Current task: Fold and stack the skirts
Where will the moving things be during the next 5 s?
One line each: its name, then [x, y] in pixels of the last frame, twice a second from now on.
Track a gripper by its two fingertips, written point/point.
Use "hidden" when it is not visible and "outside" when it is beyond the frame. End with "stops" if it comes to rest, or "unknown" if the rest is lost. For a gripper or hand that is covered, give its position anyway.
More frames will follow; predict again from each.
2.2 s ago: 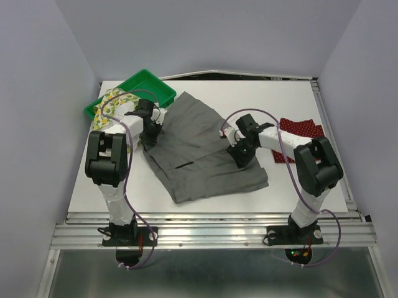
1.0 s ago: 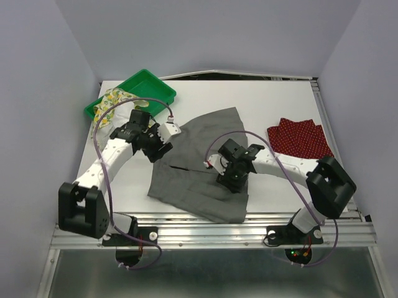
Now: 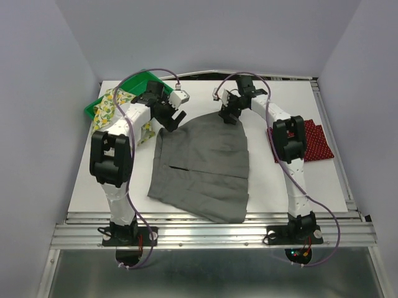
grey skirt: [204, 168] [204, 161] [204, 154] [202, 144] [192, 163] [196, 163] [203, 146] stops
robot's left gripper: [166, 115]/[177, 128] [167, 129]/[169, 131] [171, 112]/[171, 112] [167, 114]/[167, 114] [155, 145]/[155, 145] [156, 170]/[156, 170] [166, 136]/[166, 136] [170, 170]/[170, 170] [173, 174]/[173, 174] [181, 168]/[181, 168] [186, 169]/[186, 169]
robot's right gripper: [225, 122]/[228, 109] [227, 119]/[227, 119] [232, 97]/[232, 97] [239, 95]/[239, 95] [227, 156]/[227, 156] [225, 172]/[225, 172] [235, 133]/[235, 133] [243, 164]/[243, 164] [241, 158]/[241, 157] [235, 133]/[249, 125] [221, 167]/[228, 171]

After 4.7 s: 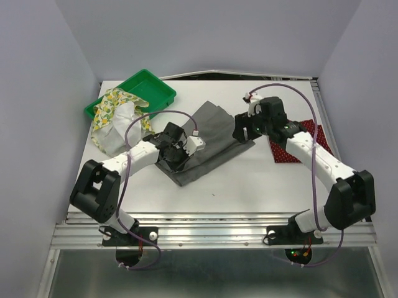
robot's left gripper: [183, 169]/[183, 169] [187, 170]/[187, 170] [191, 175]/[191, 175] [199, 182]/[199, 182] [200, 189]/[200, 189] [197, 187]/[199, 192] [197, 187]/[200, 194] [193, 186]/[197, 198] [197, 148]/[205, 168] [178, 154]/[185, 160] [179, 160]/[188, 171]
robot's right gripper: [232, 136]/[245, 130] [213, 169]/[221, 174] [200, 179]/[202, 181] [200, 179]/[200, 179] [211, 169]/[214, 171] [232, 128]/[240, 132] [234, 140]/[242, 143] [239, 129]/[244, 130] [229, 114]/[236, 114] [202, 148]/[208, 149] [212, 148]/[217, 147]

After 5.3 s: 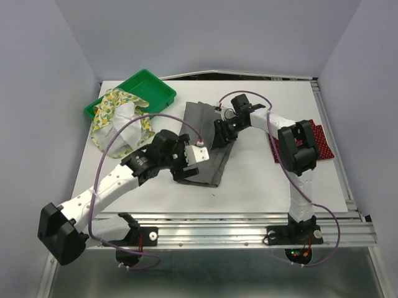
grey skirt: [204, 143] [204, 143] [204, 144] [205, 148] [205, 155] [204, 162] [204, 166] [205, 162] [206, 165] [205, 167] [204, 169]
robot's left gripper: [183, 149]/[189, 169] [182, 168]/[178, 186] [189, 169]/[186, 179] [191, 176]/[191, 176] [194, 182]/[194, 182] [198, 171]/[198, 171] [198, 166]/[198, 166] [195, 175]/[195, 175] [195, 161]/[195, 161] [198, 150]/[198, 150] [198, 148]/[198, 148]
robot's right gripper: [212, 148]/[218, 147] [202, 152]/[207, 150] [205, 165]/[208, 165] [203, 159]/[208, 158] [194, 131]/[198, 130] [190, 169]/[193, 170] [185, 168]/[190, 167] [193, 129]/[200, 127] [201, 150]/[203, 150] [200, 158]/[202, 158] [200, 159]/[202, 158]

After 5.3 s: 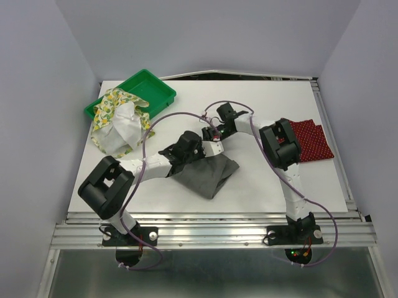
grey skirt: [204, 171] [205, 171] [205, 172] [204, 169] [203, 167] [203, 167] [203, 166] [201, 157] [198, 152] stops
robot's left gripper: [198, 147]/[198, 147] [198, 156]/[198, 156] [202, 147]/[202, 147] [201, 148]/[201, 148] [201, 148]/[202, 151] [194, 120]/[203, 127] [197, 143]/[202, 148] [194, 155]/[198, 156] [184, 132]/[194, 140] [199, 165]/[200, 181] [202, 171]/[202, 175]
robot's right gripper: [199, 156]/[201, 156] [201, 129]/[202, 129] [199, 155]/[200, 155] [199, 154]/[200, 154] [226, 114]/[231, 115] [233, 111]/[238, 110] [214, 160]/[217, 162] [213, 160]/[216, 162] [216, 136]/[223, 137] [235, 152]/[248, 160] [234, 150]/[244, 161]

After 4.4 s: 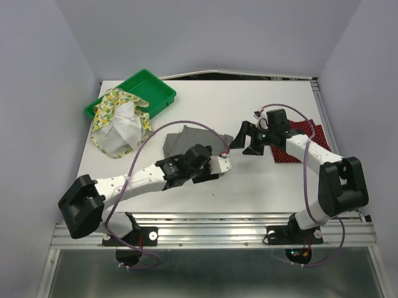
grey skirt: [198, 151] [198, 151] [196, 147] [196, 148] [194, 150] [193, 152] [193, 154] [193, 155] [217, 156] [257, 145] [277, 139]
robot's left gripper: [200, 155]/[204, 171] [202, 168]/[202, 177] [203, 163]/[203, 163] [207, 162]/[207, 162] [210, 161]/[210, 161] [211, 164]/[211, 164] [211, 168]/[211, 168] [210, 168]/[210, 168] [202, 146]/[206, 156] [195, 143]/[200, 153] [194, 143]/[199, 154]
robot's right gripper: [229, 147]/[242, 152] [234, 149]/[245, 160] [224, 154]/[234, 163] [214, 150]/[222, 160] [206, 147]/[212, 157] [215, 148]/[221, 158] [205, 148]/[210, 157] [206, 155]/[206, 155] [226, 149]/[226, 149] [264, 142]/[265, 142] [292, 123]/[292, 123]

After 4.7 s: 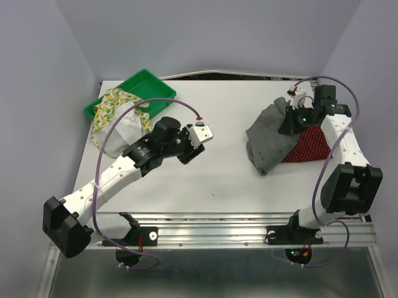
grey skirt: [273, 137] [280, 140] [286, 144] [289, 146] stops
robot's left gripper: [195, 143]/[200, 153] [194, 145]/[199, 155] [192, 148]/[197, 158] [192, 149]/[197, 159] [189, 145]/[195, 154] [186, 144]/[193, 152] [186, 144]/[192, 152] [186, 144]/[192, 152] [152, 125]/[167, 133] [89, 95]/[108, 96] [96, 101]/[106, 100]
robot's right gripper: [279, 131]/[279, 131] [300, 126]/[300, 125] [301, 145]/[301, 145] [305, 144]/[314, 145] [290, 130]/[305, 126] [258, 142]/[271, 135] [262, 151]/[267, 146] [272, 132]/[272, 132] [259, 143]/[274, 131] [244, 116]/[264, 108] [243, 122]/[262, 114]

